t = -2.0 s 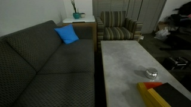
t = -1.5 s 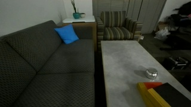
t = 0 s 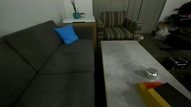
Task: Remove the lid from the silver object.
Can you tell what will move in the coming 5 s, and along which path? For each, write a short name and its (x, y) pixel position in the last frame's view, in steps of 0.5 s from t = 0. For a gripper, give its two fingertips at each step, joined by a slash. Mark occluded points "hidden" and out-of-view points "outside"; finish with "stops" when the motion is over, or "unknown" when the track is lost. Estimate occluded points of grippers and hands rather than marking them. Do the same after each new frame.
gripper: outside (189, 37)/(181, 35) (185, 39)/(178, 36) (179, 50)/(168, 49) (169, 67)/(158, 66) (165, 71)/(154, 69) (164, 72)/(154, 70) (162, 73)/(150, 72) (167, 74)/(154, 74) (166, 73)/(153, 73) (163, 73)/(150, 72)

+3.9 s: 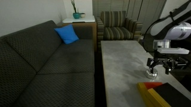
gripper: (166, 74)/(153, 73) (167, 74)/(154, 73) (165, 73)/(151, 72) (160, 71)/(148, 70) (159, 70)/(146, 68) (158, 70)/(146, 69) (158, 69)/(147, 70) (158, 70)/(147, 70) (156, 71)/(149, 71) (156, 70)/(148, 71) (153, 66)/(146, 67)

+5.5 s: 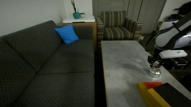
silver lid: (155, 69) (157, 68) (157, 64) (150, 59) (145, 65) (145, 71) (148, 73) (150, 75) (156, 80) (161, 83) (161, 83)
gripper: (159, 66)/(151, 67) (160, 65)/(152, 66) (161, 63)/(153, 63) (151, 58)/(144, 59) (148, 64)/(141, 64) (149, 71)/(141, 71) (152, 73)/(144, 72) (154, 75)/(145, 74) (161, 81)/(151, 79) (167, 84)/(156, 81) (167, 85)/(156, 82)

